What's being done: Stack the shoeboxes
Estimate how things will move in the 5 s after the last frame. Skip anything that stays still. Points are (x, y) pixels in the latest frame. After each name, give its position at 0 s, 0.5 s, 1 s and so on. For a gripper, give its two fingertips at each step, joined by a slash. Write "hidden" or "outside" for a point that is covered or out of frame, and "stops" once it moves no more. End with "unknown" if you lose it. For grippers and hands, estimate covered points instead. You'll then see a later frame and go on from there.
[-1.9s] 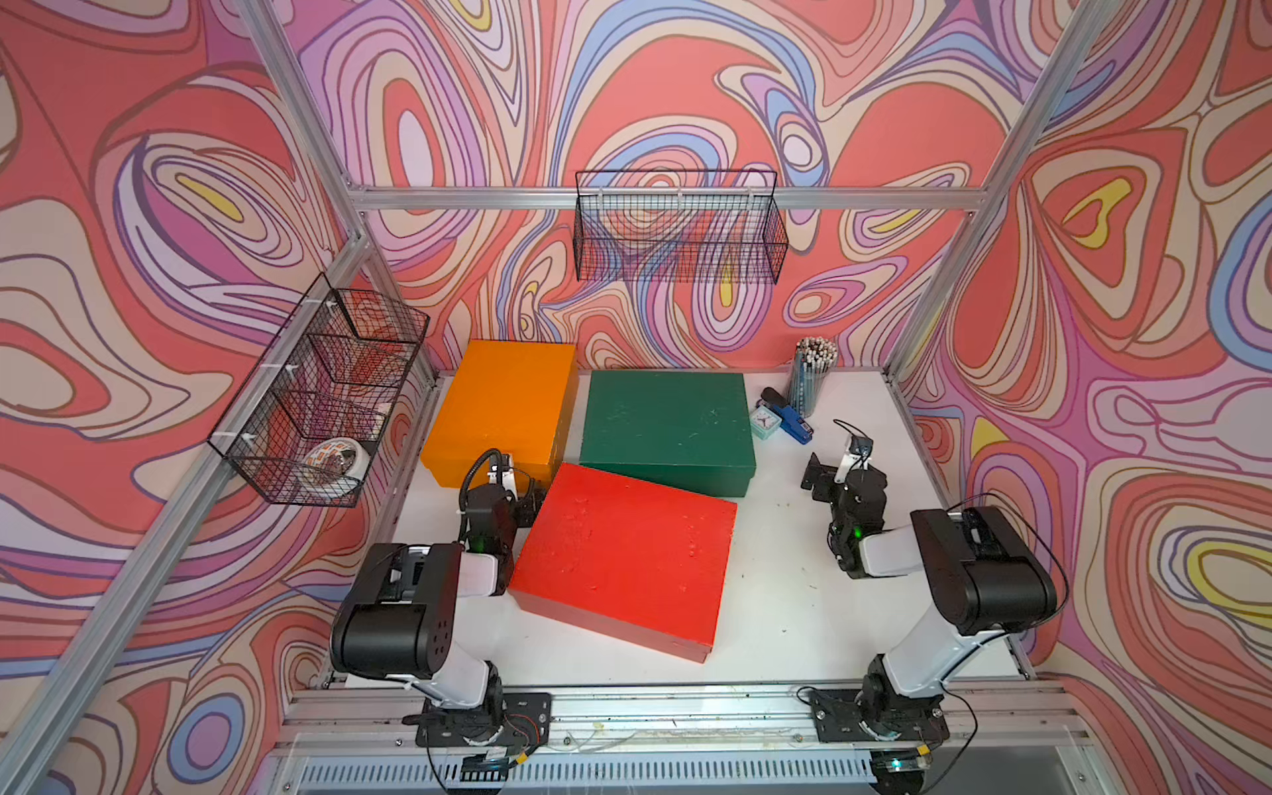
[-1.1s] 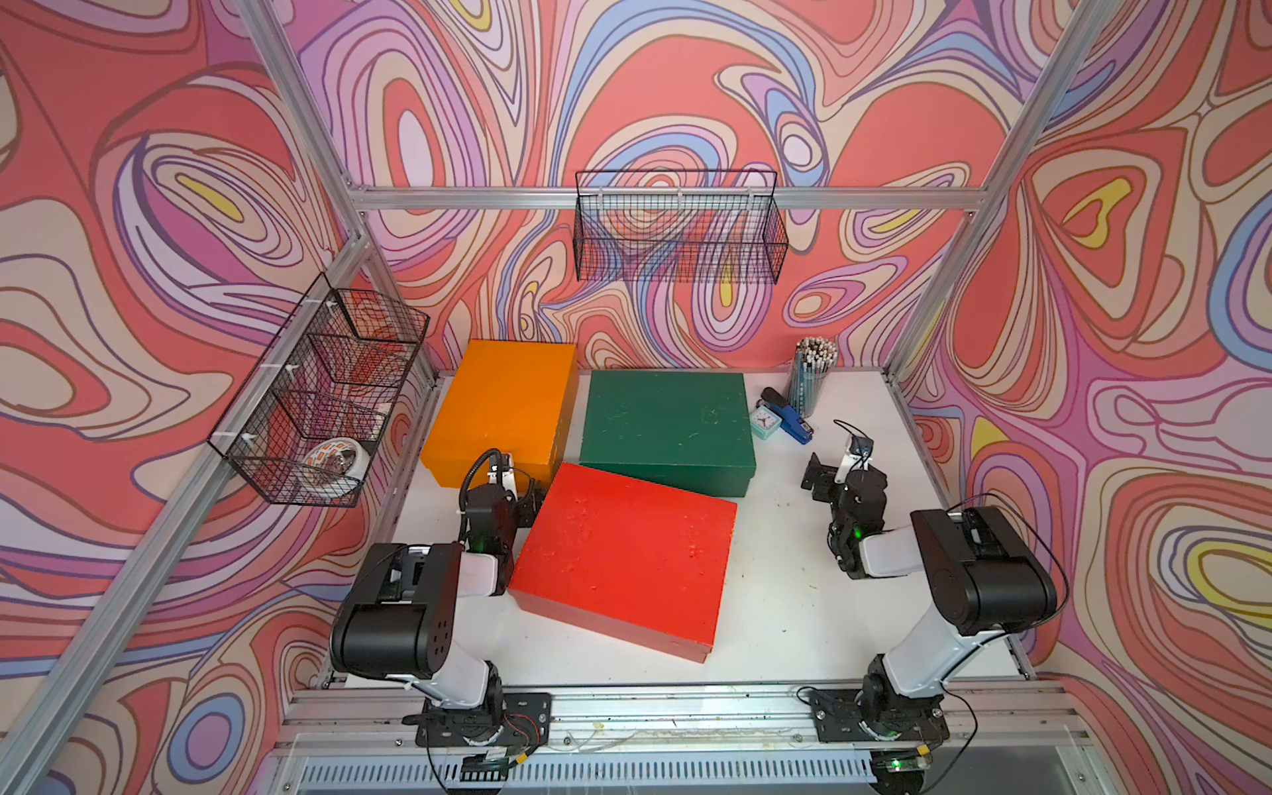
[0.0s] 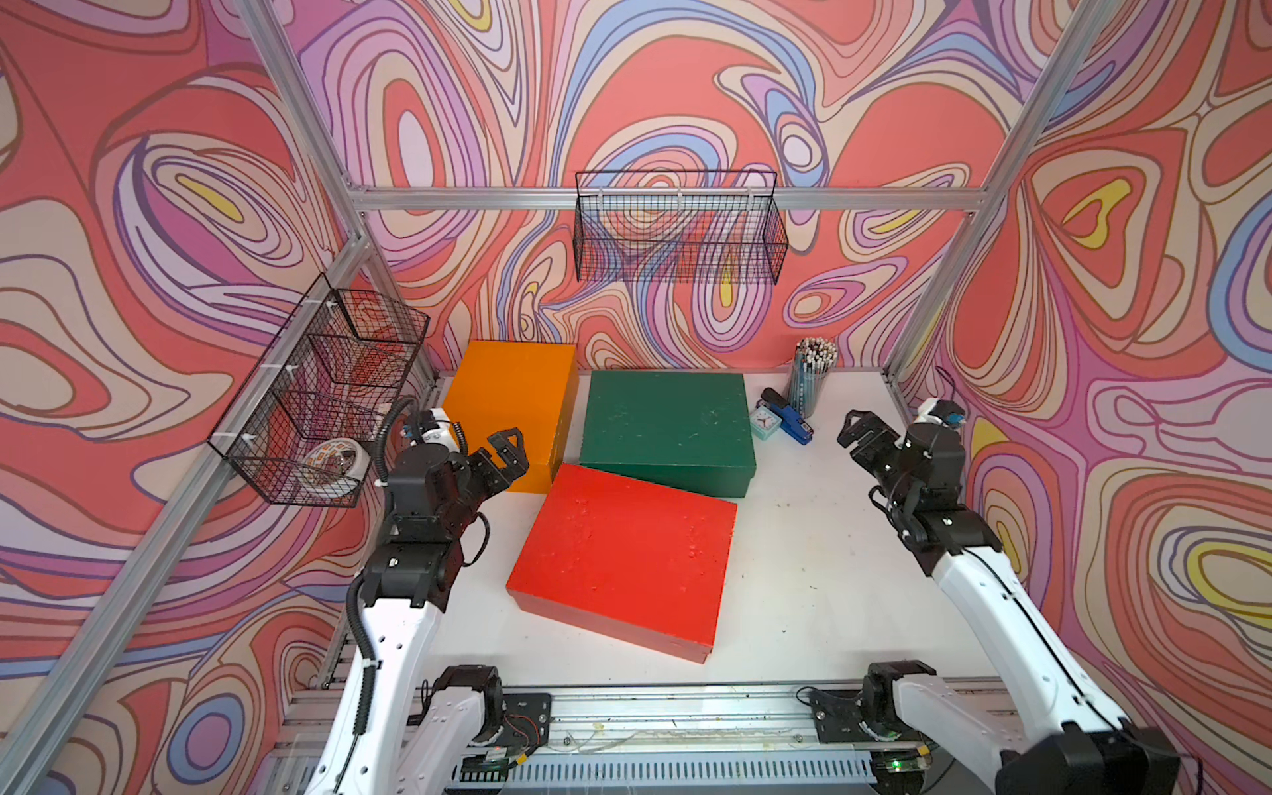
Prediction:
red shoebox: (626, 558) (626, 558) (626, 558) (626, 558) (626, 558) (626, 558) (626, 558) (626, 558) (626, 558) (637, 558) (673, 555)
robot's left gripper: (472, 457)/(516, 431) (553, 436)/(591, 419) (574, 436)/(611, 421) (584, 443)/(620, 430) (588, 441)/(623, 428) (584, 440)/(620, 426) (556, 413)/(600, 399) (505, 513)/(553, 495) (503, 546)/(552, 526) (533, 548)/(575, 530) (576, 563)/(616, 552)
robot's right gripper: (853, 413)/(892, 445) (745, 412)/(780, 431) (738, 413)/(771, 431) (730, 412)/(761, 430) (722, 395)/(751, 413) (721, 392)/(755, 411) (762, 363)/(800, 386) (733, 467)/(770, 485) (710, 507)/(746, 525) (713, 505)/(747, 526) (751, 489)/(778, 516)

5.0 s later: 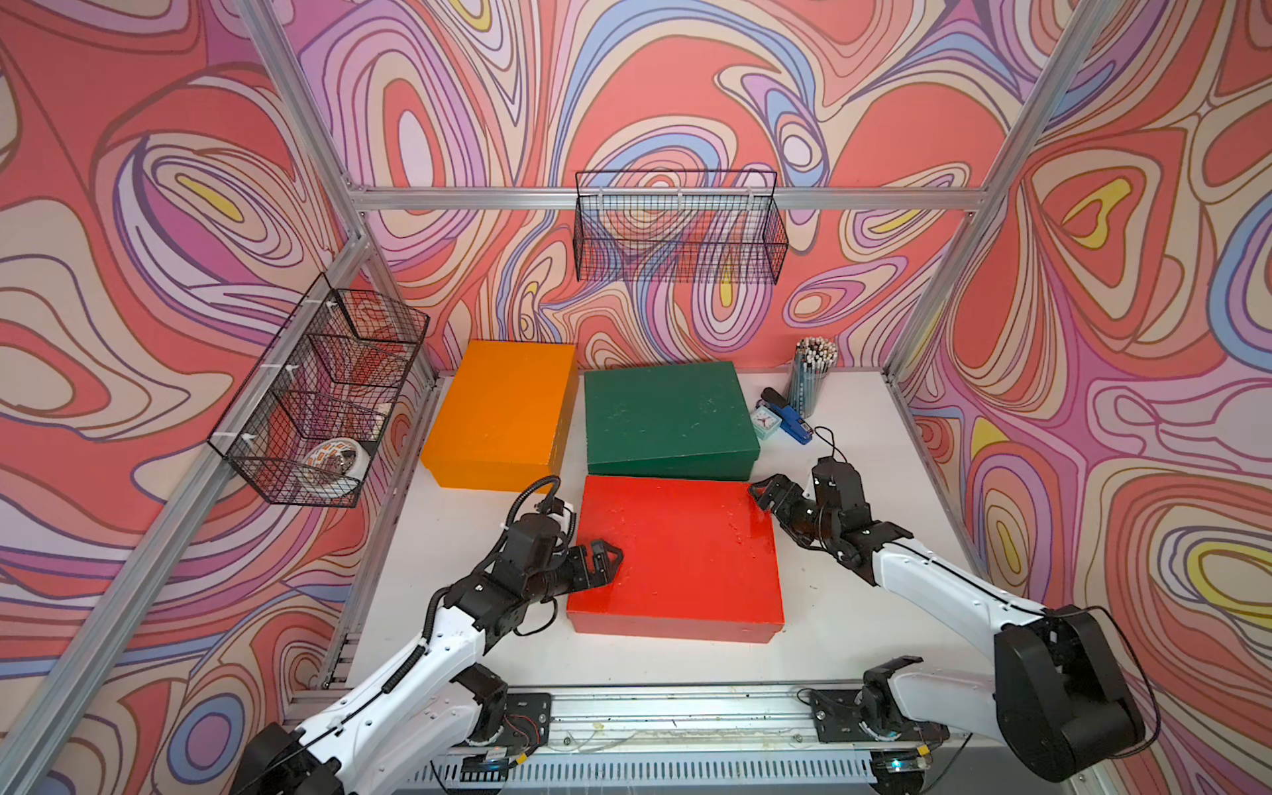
red shoebox: (676, 555) (686, 555) (688, 555) (688, 555) (685, 553) (682, 555) (682, 532) (683, 491) (694, 443) (711, 413) (713, 407)
robot's left gripper: (580, 564)/(620, 554) (579, 552)/(622, 544) (576, 559)/(620, 551) (591, 557)/(633, 549) (593, 554)/(634, 545) (590, 559)/(633, 551) (588, 546)/(632, 539) (583, 511)/(630, 503) (592, 447)/(644, 437) (624, 406)/(676, 400) (627, 402)/(676, 395)
robot's right gripper: (752, 487)/(778, 514) (764, 474)/(795, 501) (766, 500)/(797, 526) (753, 517)/(782, 542) (742, 513)/(771, 537) (736, 509)/(766, 531) (734, 505)/(764, 525) (732, 454)/(763, 473) (732, 372)/(768, 389) (757, 357)/(789, 377) (756, 357)/(788, 376)

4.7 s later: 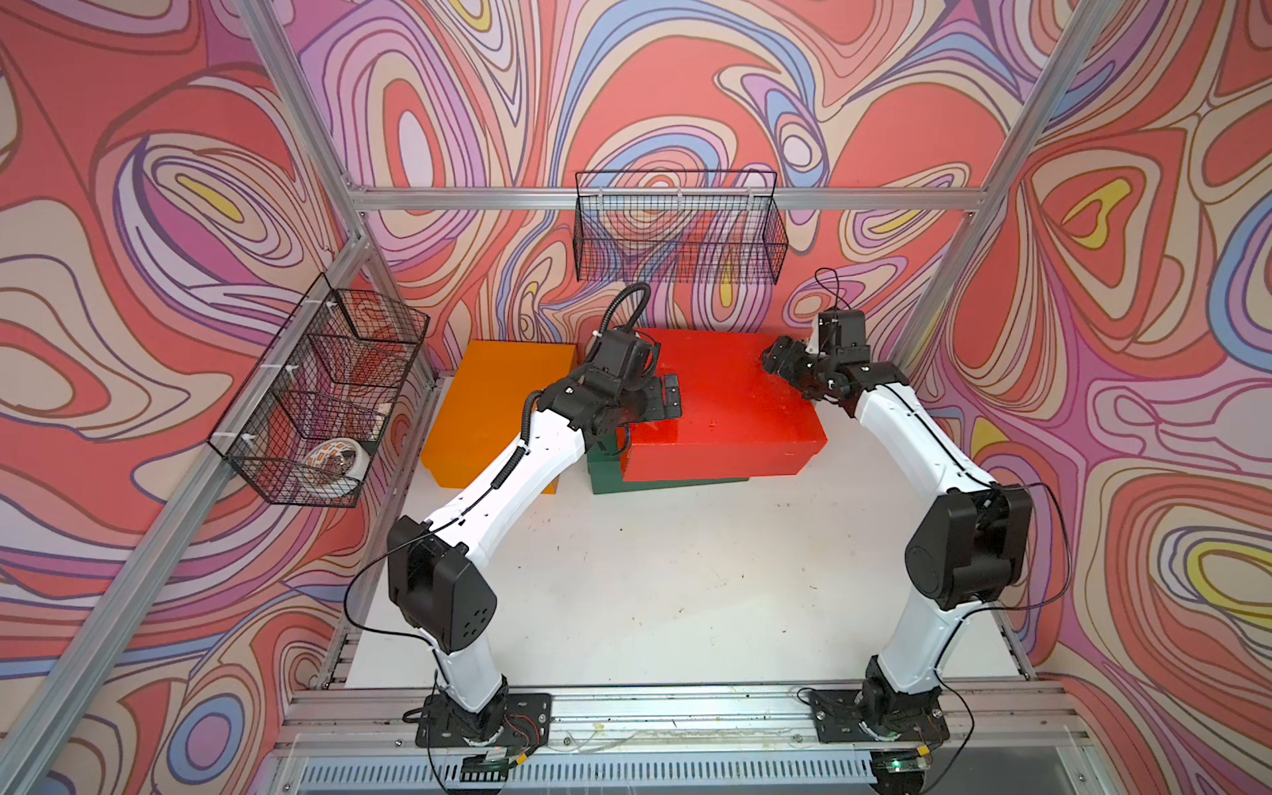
red shoebox: (718, 407) (710, 407) (702, 407) (696, 407) (696, 407) (696, 407) (695, 407) (693, 405) (690, 403) (685, 400) (682, 396)
robot's left gripper: (630, 400)/(681, 394) (624, 402)/(670, 393) (613, 405)/(654, 394) (598, 409)/(642, 397) (570, 422)/(618, 411) (579, 480)/(620, 476) (581, 479)/(623, 473) (578, 472)/(622, 465) (574, 467)/(618, 459) stops
robot's right gripper: (760, 354)/(792, 374) (754, 355)/(785, 373) (744, 348)/(779, 367) (738, 348)/(776, 368) (767, 353)/(806, 375) (786, 410)/(823, 430) (775, 425)/(809, 445) (768, 416)/(799, 435) (760, 408)/(788, 427) (754, 401)/(779, 419) (749, 396)/(773, 414)

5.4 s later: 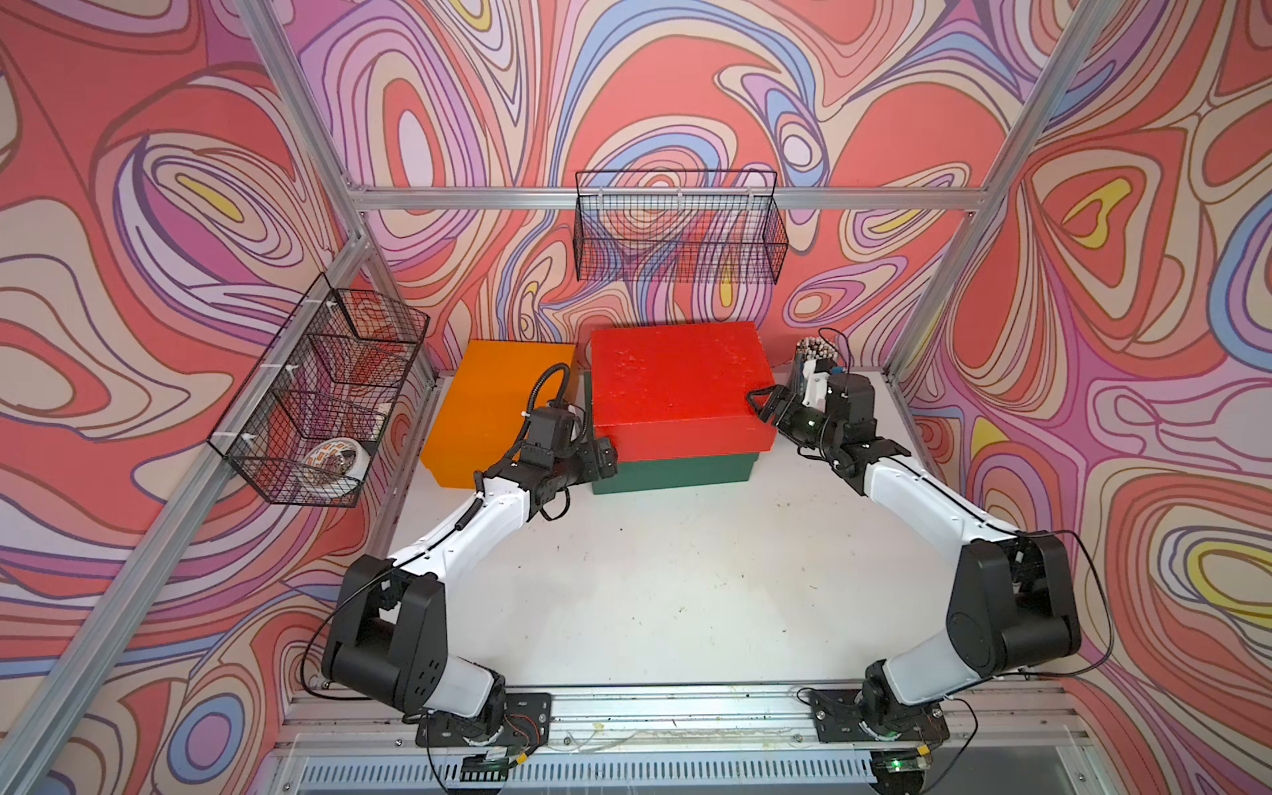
robot's left gripper: (570, 463)/(614, 452) (568, 462)/(613, 451) (536, 472)/(584, 462) (509, 493)/(560, 482) (516, 487)/(567, 475) (568, 405)/(613, 394) (582, 408)/(624, 397) (582, 413)/(623, 402) (581, 414)/(622, 402) (567, 412)/(611, 401) (531, 458)/(577, 441)
robot's right gripper: (748, 396)/(772, 413) (747, 393)/(777, 414) (755, 362)/(786, 384) (740, 358)/(770, 377) (737, 359)/(765, 375) (733, 360)/(761, 376) (729, 358)/(755, 374) (728, 357)/(754, 373) (727, 354)/(755, 370) (747, 344)/(779, 363) (791, 388)/(831, 408)

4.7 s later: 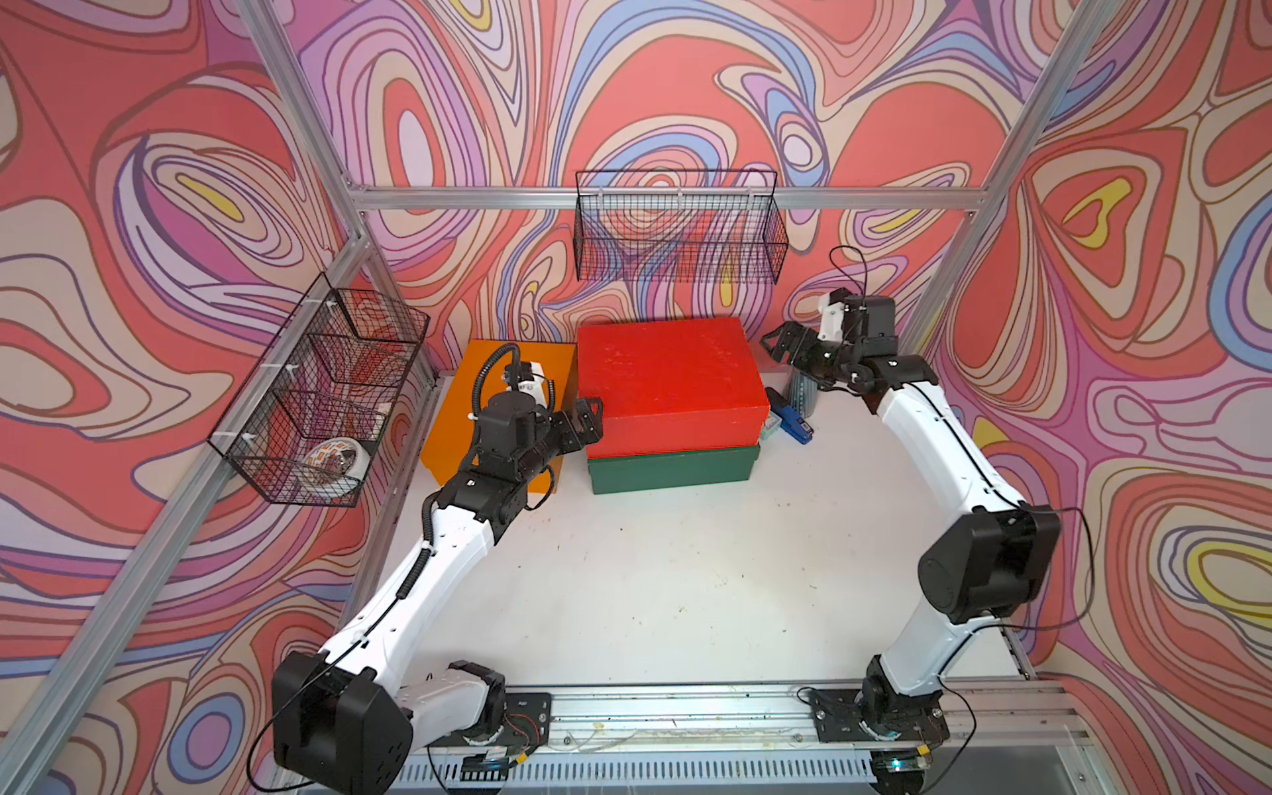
robot's left gripper: (554, 414)/(599, 401) (522, 494)/(567, 475) (508, 517)/(549, 493) (511, 518)/(538, 487) (530, 510)/(547, 479) (529, 501)/(545, 469) (531, 496)/(543, 464) (522, 477)/(534, 447) (520, 473)/(529, 448) (520, 471)/(525, 456) (518, 486)/(521, 473)
robot's right gripper: (764, 340)/(798, 359) (807, 452)/(850, 474) (824, 474)/(865, 501) stops

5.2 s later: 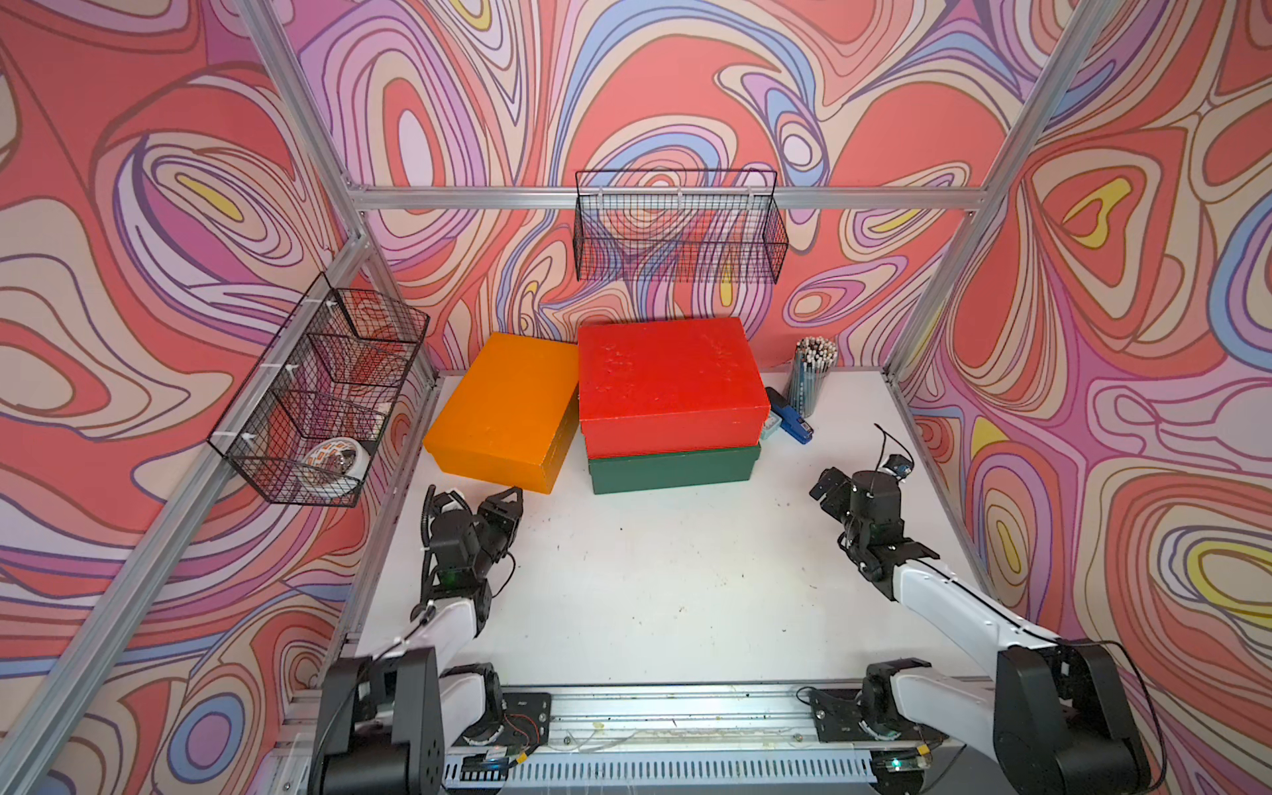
robot's left gripper: (515, 502)/(519, 489) (519, 504)/(528, 478) (525, 481)/(530, 457) (526, 474)/(531, 452) (525, 466)/(527, 454) (523, 477)/(524, 465) (521, 498)/(521, 487) (515, 510)/(517, 497) (483, 426)/(503, 402) (485, 353)/(517, 334) (485, 349)/(526, 338)

